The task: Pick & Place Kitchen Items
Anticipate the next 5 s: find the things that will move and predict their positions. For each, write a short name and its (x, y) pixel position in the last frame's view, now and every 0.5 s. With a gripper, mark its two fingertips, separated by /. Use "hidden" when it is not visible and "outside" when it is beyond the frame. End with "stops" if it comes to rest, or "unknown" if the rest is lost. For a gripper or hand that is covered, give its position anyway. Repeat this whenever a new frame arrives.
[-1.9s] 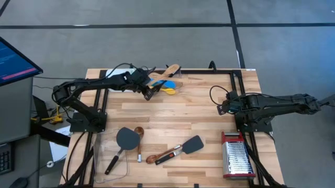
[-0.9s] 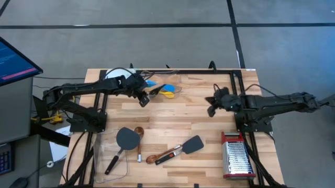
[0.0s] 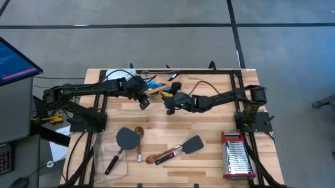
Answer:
light wooden spoon: (163, 87) (163, 86) (161, 85) (157, 74) (159, 77) (159, 81) (158, 83) (156, 82) (155, 82) (149, 81) (149, 78)
robot's left gripper: (148, 96)/(149, 97) (148, 96)/(149, 97) (147, 92)/(148, 93) (142, 84)/(143, 86) (144, 87)/(145, 88) (145, 90)/(146, 91) (145, 90)/(145, 92) (145, 85)/(146, 88) (134, 78)/(136, 82) (131, 79)/(132, 82) (133, 84)/(134, 87)
robot's right gripper: (162, 97)/(163, 91) (161, 90)/(161, 89) (160, 90)/(160, 90) (160, 90)/(160, 90) (158, 86)/(160, 80) (158, 81)/(159, 76) (159, 83)/(159, 82) (159, 82)/(159, 81) (155, 81)/(155, 80) (152, 82)/(152, 82) (152, 78)/(152, 77)

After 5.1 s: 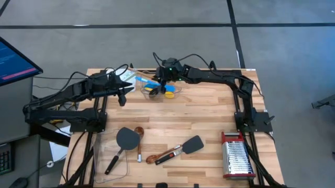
light wooden spoon: (150, 77) (154, 83) (156, 85) stops
robot's left gripper: (133, 84)/(134, 87) (133, 84)/(134, 87) (133, 84)/(134, 87) (133, 84)/(134, 87) (133, 87)/(135, 90) (136, 96)/(137, 99) (140, 97)/(141, 100) (146, 103)/(145, 106) (161, 110)/(161, 114) stops
robot's right gripper: (152, 78)/(152, 77) (156, 83)/(156, 83) (156, 85)/(157, 83) (156, 83)/(157, 76) (168, 88)/(168, 88) (168, 86)/(168, 86) (189, 90)/(189, 90) (203, 100)/(203, 100) (205, 106)/(205, 106) (202, 109)/(202, 109) (196, 108)/(196, 108)

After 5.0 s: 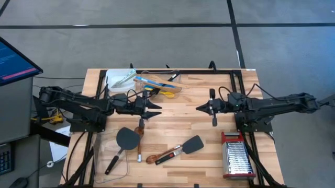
robot's left gripper: (162, 109)/(162, 113) (162, 109)/(162, 113) (164, 121)/(163, 124) (181, 140)/(180, 144) (178, 154)/(178, 155) (189, 148)/(189, 148) (190, 152)/(190, 152) (182, 152)/(182, 152) (184, 152)/(184, 152) (179, 149)/(179, 149) (178, 149)/(178, 152)
robot's right gripper: (196, 108)/(196, 108) (193, 119)/(193, 119) (192, 123)/(192, 123) (196, 135)/(196, 135) (203, 133)/(203, 133) (202, 132)/(202, 132) (207, 126)/(207, 126) stops

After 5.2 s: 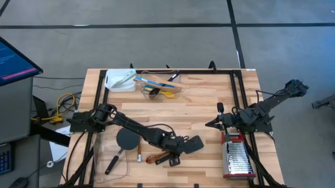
black spatula with red-marked handle: (181, 150) (181, 150) (181, 150) (181, 149) (181, 149) (183, 150) (184, 144) (170, 125) (148, 121) (125, 118) (115, 119)
dark wooden spoon with metal tip: (163, 154) (162, 153) (161, 152) (161, 151) (160, 146) stops
robot's left gripper: (178, 151)/(179, 156) (178, 149)/(180, 156) (176, 151)/(178, 157) (177, 151)/(178, 154) (178, 152)/(179, 154) (180, 152)/(181, 154) (184, 149)/(185, 151) (168, 123)/(169, 125) (138, 110)/(139, 112) (123, 112)/(125, 112) (109, 122)/(111, 122)

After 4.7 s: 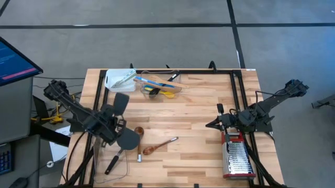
black spatula with red-marked handle: (116, 117) (114, 120) (114, 121) (121, 113) (124, 110) (126, 112) (131, 115) (132, 116) (134, 115) stops
robot's left gripper: (115, 119)/(117, 119) (109, 125)/(111, 125) (113, 124)/(114, 124) (120, 115)/(121, 115) (123, 112)/(125, 113) (125, 113)/(126, 114) (132, 119)/(133, 120) (134, 117)/(135, 118) (131, 117)/(132, 119) (127, 117)/(128, 119) (130, 119)/(131, 121)
robot's right gripper: (206, 126)/(206, 126) (206, 126)/(206, 126) (199, 126)/(199, 126) (165, 115)/(165, 115) (137, 110)/(137, 109) (134, 111)/(136, 105) (134, 108)/(136, 103) (135, 104)/(135, 104) stops

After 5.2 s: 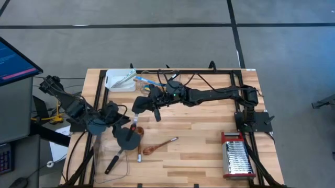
black spatula with red-marked handle: (136, 117) (138, 119) (138, 120) (139, 121) (139, 120) (146, 112) (144, 113) (131, 121) (115, 138) (117, 137) (118, 144)
robot's left gripper: (129, 118)/(130, 120) (132, 110)/(133, 113) (139, 102)/(141, 107) (148, 99)/(150, 104) (149, 101)/(149, 102) (145, 100)/(145, 100) (143, 99)/(143, 99) (130, 102)/(130, 102) (119, 119)/(119, 119) (116, 120)/(116, 120) (116, 128)/(116, 128)
robot's right gripper: (137, 106)/(137, 106) (138, 109)/(138, 109) (138, 112)/(138, 112) (138, 112)/(138, 112) (138, 111)/(138, 111) (139, 109)/(139, 106) (152, 102)/(150, 96) (172, 102)/(171, 97) (173, 107)/(172, 103) (175, 114)/(175, 111) (176, 115)/(176, 111)

